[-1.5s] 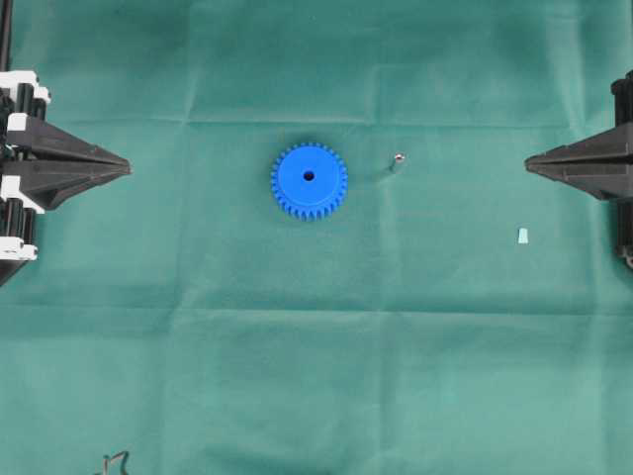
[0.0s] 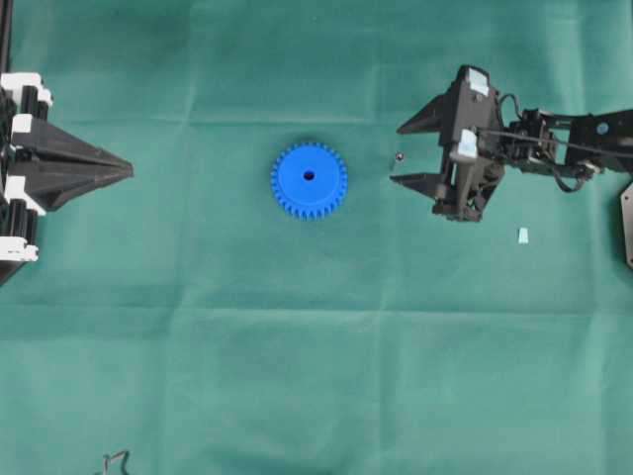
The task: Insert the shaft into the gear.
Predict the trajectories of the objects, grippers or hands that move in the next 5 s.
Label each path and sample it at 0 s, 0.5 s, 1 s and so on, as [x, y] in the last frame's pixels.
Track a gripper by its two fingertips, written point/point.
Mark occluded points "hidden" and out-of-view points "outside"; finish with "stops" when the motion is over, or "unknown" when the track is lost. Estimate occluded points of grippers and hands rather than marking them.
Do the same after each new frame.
small metal shaft: [398, 162] [398, 162] [396, 158] [392, 149] [364, 143] [310, 154] [301, 156] [310, 164] [310, 171] stops
robot's right gripper: [380, 178]/[392, 127] [379, 177]/[391, 133] [384, 162]/[387, 152] [383, 144]/[385, 133] [368, 141]/[370, 130] [293, 154]/[296, 143] [290, 155]/[293, 143] [297, 166]/[299, 155] [298, 174]/[300, 164] [299, 178]/[301, 168] [295, 202]/[309, 145]

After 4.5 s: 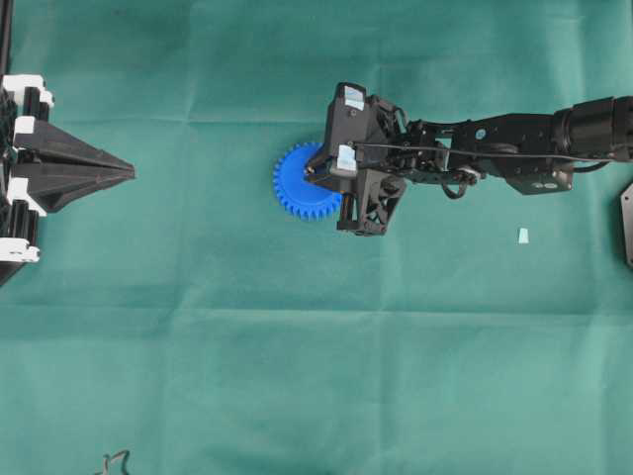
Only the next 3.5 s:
robot's right gripper: [299, 178]/[301, 168] [295, 202]/[309, 145] [297, 201]/[309, 143] [308, 184]/[321, 119] [417, 177]/[426, 106] [517, 178]/[521, 102] stops

